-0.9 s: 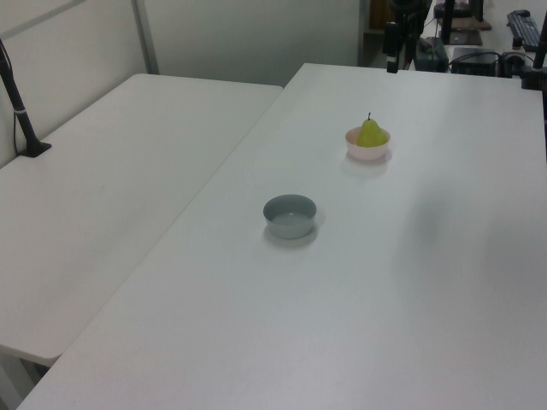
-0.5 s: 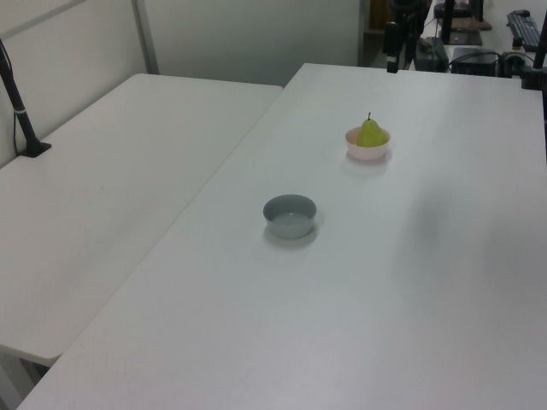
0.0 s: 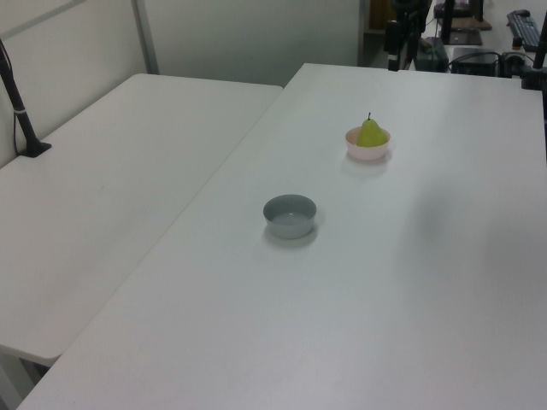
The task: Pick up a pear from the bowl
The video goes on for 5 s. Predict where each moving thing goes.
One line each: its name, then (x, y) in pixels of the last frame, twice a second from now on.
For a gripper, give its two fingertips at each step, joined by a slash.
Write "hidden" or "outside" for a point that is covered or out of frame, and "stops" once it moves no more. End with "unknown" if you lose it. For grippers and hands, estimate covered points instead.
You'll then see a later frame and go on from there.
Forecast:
green pear: (371, 137) (371, 137) (371, 137) (371, 137) (371, 137) (371, 137) (371, 137) (371, 137) (371, 135) (366, 105) (362, 95)
gripper: (411, 57)/(394, 71) (411, 56)/(395, 70) (399, 52)/(384, 66) (388, 70)/(375, 86) (378, 100)/(367, 117) (377, 122)/(369, 140) (375, 129)/(369, 147) (374, 132)/(371, 146) (374, 131)/(370, 145) (368, 101)/(363, 114) (366, 92)/(361, 104)

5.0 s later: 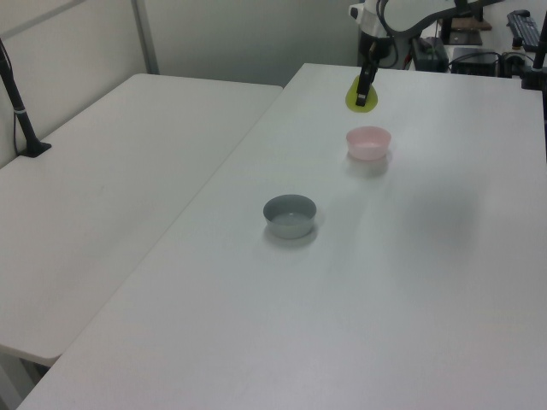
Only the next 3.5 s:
green pear: (362, 95) (346, 116) (374, 137) (376, 167) (377, 184) (380, 188) stops
gripper: (366, 92)/(361, 105) (349, 114)/(345, 127) (376, 133)/(374, 146) (378, 163)/(376, 178) (379, 178)/(377, 194) (379, 173)/(377, 195) (375, 151)/(370, 174) (395, 86)/(385, 105)

